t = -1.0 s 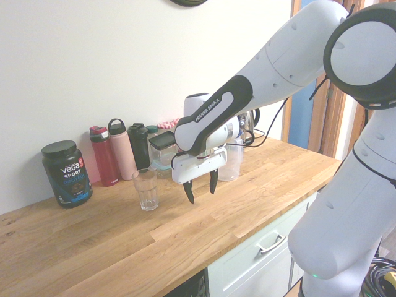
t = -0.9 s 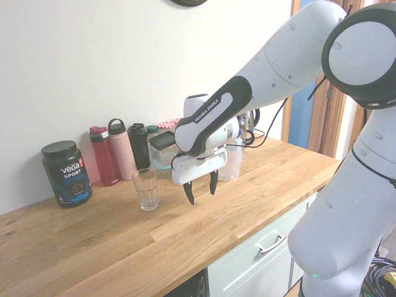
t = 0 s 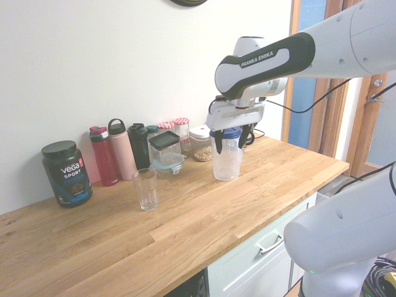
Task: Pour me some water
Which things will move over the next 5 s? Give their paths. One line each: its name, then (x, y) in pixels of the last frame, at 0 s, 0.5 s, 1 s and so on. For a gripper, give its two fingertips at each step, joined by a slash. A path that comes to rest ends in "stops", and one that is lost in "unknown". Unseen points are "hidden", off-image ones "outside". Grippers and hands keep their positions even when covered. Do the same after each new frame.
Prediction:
clear plastic pitcher with blue lid: (226, 152) (226, 152) (226, 152) (226, 152) (225, 152) (227, 149) (213, 137) (202, 151) (176, 162) (174, 162) (168, 159)
white robot gripper with black fingers: (220, 153)/(240, 148) (234, 146)/(252, 141) (228, 153)/(246, 148) (227, 153)/(243, 148) (230, 153)/(241, 148) (235, 149)/(238, 147) (226, 134)/(230, 132) (218, 144)/(221, 140) (189, 152)/(191, 149) (184, 152)/(186, 149) (175, 148)/(178, 145)

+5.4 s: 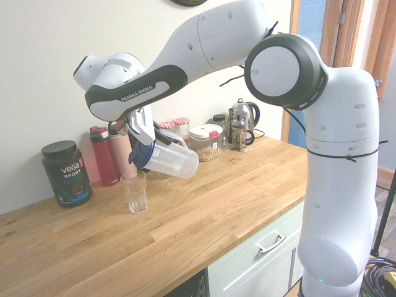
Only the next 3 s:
clear plastic pitcher with blue lid: (163, 157) (162, 159) (164, 145) (191, 141) (220, 144) (225, 146) (227, 151)
white robot gripper with black fingers: (168, 145)/(171, 142) (167, 148)/(170, 145) (171, 134)/(174, 131) (200, 132)/(203, 129) (229, 140)/(233, 137) (231, 145)/(235, 143) (233, 151)/(237, 149)

